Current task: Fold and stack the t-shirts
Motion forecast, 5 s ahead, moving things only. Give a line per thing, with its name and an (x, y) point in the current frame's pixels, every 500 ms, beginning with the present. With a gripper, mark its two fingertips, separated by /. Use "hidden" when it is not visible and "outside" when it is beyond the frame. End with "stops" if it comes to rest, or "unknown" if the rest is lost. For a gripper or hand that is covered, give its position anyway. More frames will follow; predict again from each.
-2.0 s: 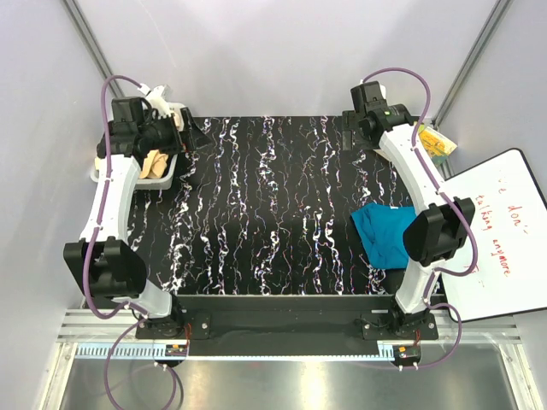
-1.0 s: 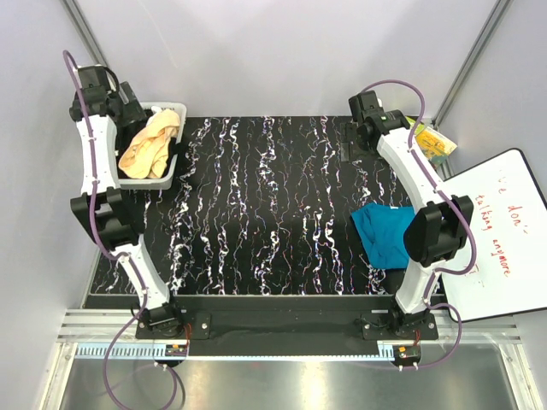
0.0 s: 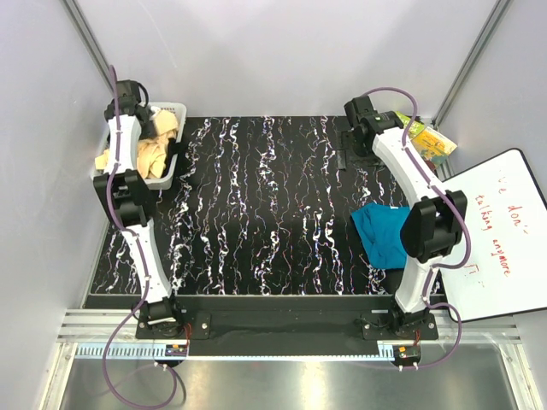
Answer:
pale yellow t-shirt: (144, 148) (144, 147) (146, 145) (145, 142) (142, 130) (144, 115) (177, 113) (220, 151) (260, 188) (255, 194) (255, 194)
white plastic laundry basket: (143, 147) (144, 148) (147, 150) (147, 150) (147, 150) (147, 150) (156, 151) (169, 153) (182, 155) stops
white t-shirt with blue print: (141, 137) (141, 137) (141, 137) (139, 140) (125, 156) (118, 152) (133, 149) (151, 153) (168, 156) (169, 158) (172, 163)
black t-shirt: (145, 154) (146, 154) (147, 157) (147, 157) (147, 157) (149, 158) (161, 161) (174, 163) (186, 164) stops
robot's left gripper: (136, 142)/(148, 139) (144, 133)/(145, 132) (134, 121)/(136, 121) (130, 105)/(132, 104) (133, 80)/(135, 80) (146, 42)/(147, 41) (184, 31)/(185, 31) (263, 65)/(263, 66) (306, 167)/(306, 167) (291, 203)/(307, 202) (200, 152)/(227, 148)
robot's right gripper: (347, 170)/(375, 168) (334, 177)/(362, 174) (326, 179)/(353, 175) (326, 186)/(353, 181) (325, 189)/(351, 184) (319, 192)/(346, 188) (319, 193)/(345, 189) (316, 191)/(344, 188) (349, 168)/(376, 174) (317, 155)/(344, 154) (288, 154)/(315, 150)

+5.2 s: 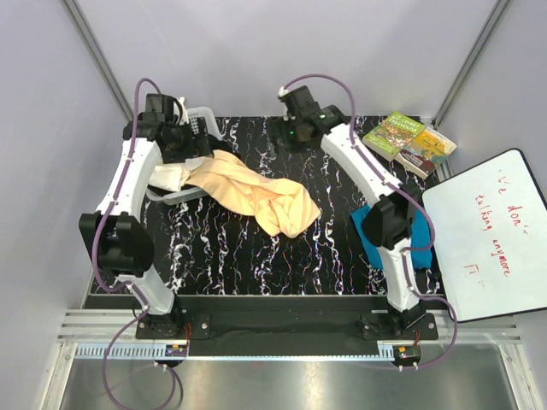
pale yellow t-shirt: (255, 194) (254, 194) (254, 193) (261, 186) (285, 178) (304, 171) (306, 171) (311, 165) (329, 148) (345, 165) (345, 185)
white plastic laundry basket: (182, 155) (182, 155) (182, 155) (187, 156) (212, 159) (232, 161) (232, 162) (228, 162) (213, 163) (180, 163) (154, 164)
white t-shirt with blue print: (173, 164) (173, 164) (173, 164) (180, 165) (208, 167) (231, 168) (230, 168) (226, 170) (208, 172) (171, 170) (140, 166)
black t-shirt: (189, 164) (189, 164) (189, 164) (194, 164) (222, 166) (244, 167) (243, 167) (241, 167) (229, 168) (195, 169) (168, 169)
robot's left gripper: (187, 160)/(214, 155) (178, 165)/(205, 158) (181, 162)/(208, 155) (196, 149)/(220, 141) (214, 157)/(237, 150) (239, 129)/(239, 129) (266, 151)/(266, 151) (252, 173)/(252, 173) (226, 179)/(226, 179) (170, 177)/(170, 177) (181, 155)/(181, 155)
robot's right gripper: (272, 156)/(298, 151) (242, 182)/(265, 176) (258, 190)/(258, 190) (270, 150)/(270, 150) (305, 125)/(305, 125) (308, 123)/(308, 123) (314, 125)/(314, 125) (325, 111)/(325, 111) (374, 78)/(374, 78) (386, 89)/(386, 89) (357, 121)/(357, 121)

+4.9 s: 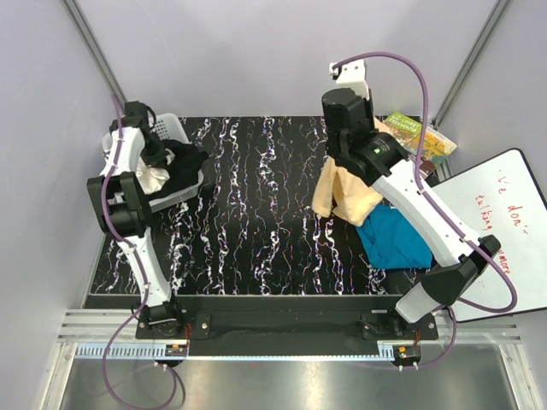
pale yellow t-shirt: (352, 180) (327, 198) (322, 202) (319, 204) (315, 201) (310, 195) (310, 195) (307, 193) (279, 186) (269, 181) (270, 178)
white plastic laundry basket: (154, 164) (154, 164) (152, 162) (134, 161) stops
white t-shirt with blue print: (141, 168) (137, 161) (135, 161) (119, 155) stops
black t-shirt: (168, 169) (168, 169) (163, 169) (140, 169) stops
robot's left gripper: (166, 167)/(166, 167) (225, 145)/(225, 145) (216, 182)/(216, 182) (185, 188)/(185, 188) (185, 170)/(185, 170) (225, 175)/(247, 171) (244, 187)/(266, 184) (256, 178)/(256, 178) (209, 149)/(209, 149) (214, 153)/(214, 153) (213, 151)/(213, 151)
robot's right gripper: (368, 110)/(368, 110) (332, 152)/(332, 152) (323, 169)/(323, 169) (320, 178)/(320, 178) (310, 171)/(310, 171) (261, 183)/(278, 175) (311, 166)/(340, 162) (321, 187)/(348, 189) (316, 203)/(341, 210) (291, 214)/(309, 223) (297, 222)/(297, 222)

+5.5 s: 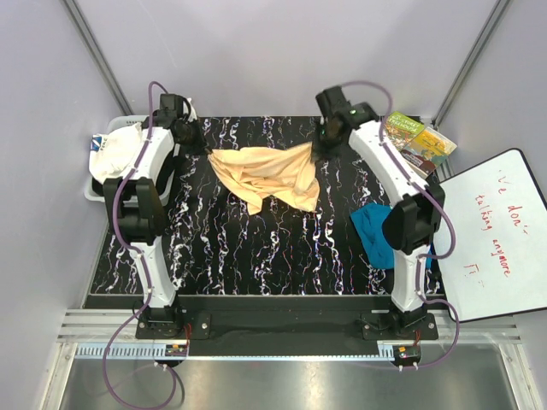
pale yellow t-shirt: (270, 175) (274, 166) (277, 157) (267, 165) (261, 133) (270, 151) (282, 199) (279, 217) stops
robot's left gripper: (211, 152)/(211, 152) (189, 119)/(189, 119) (166, 92)/(166, 92) (184, 74)/(184, 74) (180, 73)/(180, 73) (201, 132)/(201, 132) (211, 233)/(211, 233) (194, 200)/(224, 197) (224, 154)/(249, 151) (233, 168)/(243, 165) (235, 175)/(235, 175)
robot's right gripper: (315, 161)/(315, 161) (349, 128)/(349, 128) (377, 114)/(377, 114) (360, 131)/(360, 131) (353, 90)/(353, 90) (359, 183)/(359, 183) (350, 248)/(361, 250) (338, 193)/(364, 196) (325, 166)/(351, 167) (337, 165)/(362, 166) (337, 162)/(362, 164)

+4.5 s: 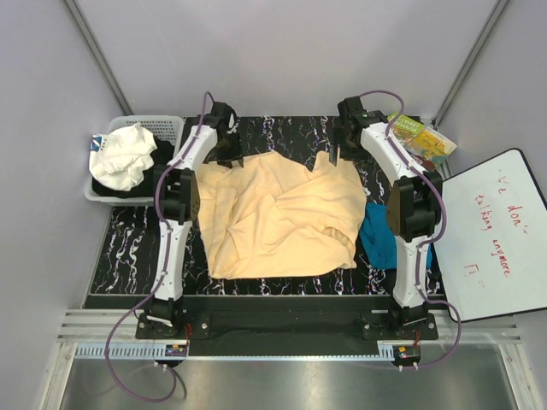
pale yellow t-shirt: (279, 217) (280, 219) (283, 229) (281, 231) (281, 231) (281, 230) (280, 228) (281, 230) (281, 230) (279, 228) (276, 217)
robot's left gripper: (233, 168)/(243, 165) (235, 175)/(235, 175) (222, 242)/(242, 241) (218, 185)/(246, 184) (190, 200)/(217, 194) (212, 200)/(213, 200) (204, 182)/(204, 182) (199, 196)/(199, 196) (199, 196)/(199, 196) (199, 195)/(199, 195) (197, 162)/(197, 162)
robot's right gripper: (337, 165)/(362, 166) (337, 162)/(362, 164) (338, 167)/(362, 168) (336, 170)/(359, 171) (332, 172)/(355, 174) (331, 173)/(353, 175) (326, 165)/(349, 168) (328, 159)/(349, 163) (322, 159)/(338, 162) (305, 170)/(305, 170) (324, 144)/(324, 144)

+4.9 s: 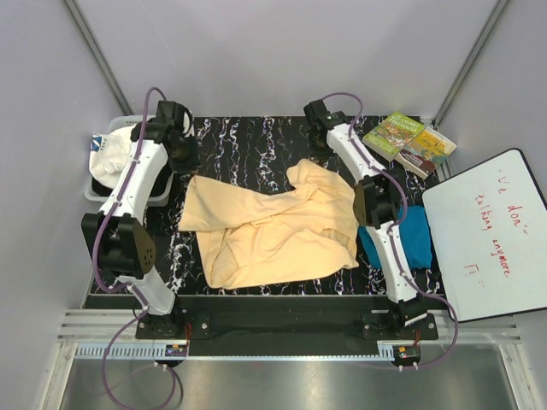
pale yellow t-shirt: (277, 227) (274, 192) (270, 163) (261, 169) (277, 201) (276, 212) (270, 215) (268, 215) (267, 221) (266, 233) (266, 235)
robot's left gripper: (198, 173)/(198, 173) (195, 128)/(195, 128) (158, 75)/(158, 75) (101, 77)/(101, 77) (139, 68)/(139, 68) (192, 128)/(192, 128) (187, 119)/(187, 119) (180, 132)/(180, 132) (179, 160)/(179, 160) (170, 172)/(184, 168) (165, 170)/(192, 163)
robot's right gripper: (319, 163)/(319, 163) (349, 96)/(349, 96) (381, 67)/(381, 67) (431, 76)/(431, 76) (394, 42)/(394, 42) (342, 128)/(342, 128) (349, 113)/(349, 113) (344, 114)/(344, 114) (356, 125)/(356, 125) (354, 204)/(354, 204) (350, 241)/(350, 241)

